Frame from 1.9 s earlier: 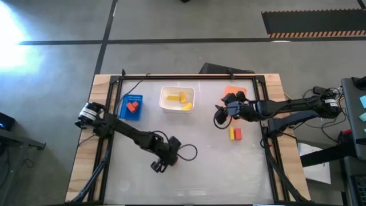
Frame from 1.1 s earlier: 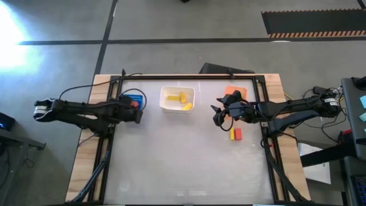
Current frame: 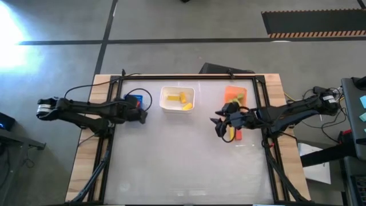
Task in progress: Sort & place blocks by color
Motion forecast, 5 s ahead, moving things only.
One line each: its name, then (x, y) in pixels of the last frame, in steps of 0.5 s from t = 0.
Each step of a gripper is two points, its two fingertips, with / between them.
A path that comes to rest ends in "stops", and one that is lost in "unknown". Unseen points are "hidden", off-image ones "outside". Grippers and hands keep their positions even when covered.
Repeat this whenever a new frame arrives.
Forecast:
red block: (238, 134) (238, 134) hidden hidden hidden hidden (205, 128) (193, 132) (187, 135) (186, 135) (179, 129)
robot's left gripper: (132, 102)/(140, 106) (141, 99)/(148, 105) (147, 96)/(154, 103) (147, 96)/(154, 103) (150, 98)/(156, 105) (156, 108)/(161, 116) (168, 119)/(171, 129) (180, 126)/(183, 136) (188, 131)/(189, 141) (188, 134)/(189, 139) (185, 129)/(186, 133)
robot's right gripper: (211, 118)/(215, 113) (226, 130)/(232, 127) (233, 136)/(240, 133) (236, 135)/(242, 132) (239, 134)/(242, 132) (235, 131)/(238, 128) (199, 131)/(201, 127) (192, 135)/(193, 130) (186, 138)/(187, 133) (186, 138)/(186, 133) (186, 137)/(188, 125)

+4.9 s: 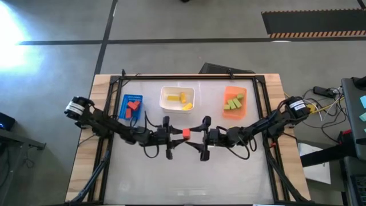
red block: (186, 133) (158, 118) (136, 106) (135, 108) hidden hidden hidden hidden (129, 112) stops
yellow block: hidden hidden hidden hidden hidden hidden hidden hidden (209, 137) (195, 137) (187, 138)
robot's left gripper: (187, 133)/(188, 138) (158, 111)/(161, 114) (129, 109)/(133, 111) (128, 109)/(135, 112) (132, 106)/(139, 110) (137, 105)/(144, 109) (137, 104)/(144, 108) (137, 104)/(145, 108) (151, 106)/(157, 112) (165, 114)/(170, 123) (177, 128)/(179, 139)
robot's right gripper: (185, 141)/(186, 130) (191, 127)/(196, 116) (191, 128)/(195, 117) (191, 128)/(195, 118) (196, 130)/(201, 123) (225, 137)/(233, 134) (228, 138)/(234, 135) (231, 136)/(232, 136) (217, 142)/(218, 141) (194, 140)/(194, 139) (189, 140)/(189, 138)

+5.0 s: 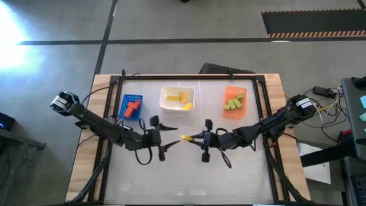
yellow block: (187, 138) (187, 138) (188, 139) (182, 122) (176, 95) hidden hidden hidden (168, 93) stops
robot's left gripper: (177, 128)/(179, 139) (188, 132)/(190, 141) (189, 137)/(190, 139) (185, 121)/(186, 122) (175, 92)/(176, 93) (171, 89)/(172, 90) (170, 89)/(172, 92) (171, 90)/(173, 92) (173, 93)/(175, 96) (168, 126)/(168, 130) (158, 112)/(159, 116)
robot's right gripper: (189, 140)/(189, 138) (189, 141)/(189, 139) (189, 141)/(189, 139) (196, 138)/(198, 130) (200, 136)/(202, 129) (200, 136)/(201, 130) (199, 136)/(201, 130) (199, 136)/(201, 130) (199, 137)/(201, 130) (197, 137)/(198, 130) (193, 122)/(194, 117)

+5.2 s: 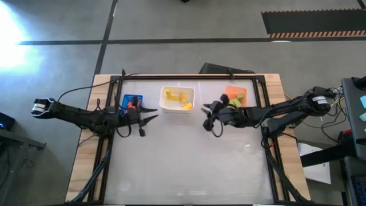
orange tray: (235, 102) (235, 102) (235, 103) (236, 105) (237, 106) (238, 103) (239, 97) stops
robot's left gripper: (157, 110)/(158, 113) (157, 110)/(158, 114) (157, 110)/(158, 114) (157, 112)/(157, 116) (151, 113)/(151, 116) (151, 113)/(152, 117) (152, 114)/(152, 117) (153, 112)/(154, 116) (149, 113)/(150, 117) (145, 115)/(145, 119) (142, 115)/(142, 119)
robot's right gripper: (200, 109)/(202, 106) (219, 118)/(219, 118) (241, 116)/(241, 116) (236, 117)/(236, 117) (230, 125)/(230, 125) (242, 121)/(242, 121) (239, 114)/(239, 114) (232, 95)/(232, 95) (225, 98)/(225, 98) (216, 104)/(216, 104) (225, 108)/(225, 108)

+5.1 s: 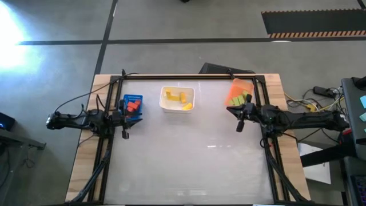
robot's right gripper: (226, 108)/(226, 108) (232, 109)/(232, 109) (231, 114)/(231, 114) (230, 117)/(230, 117) stops

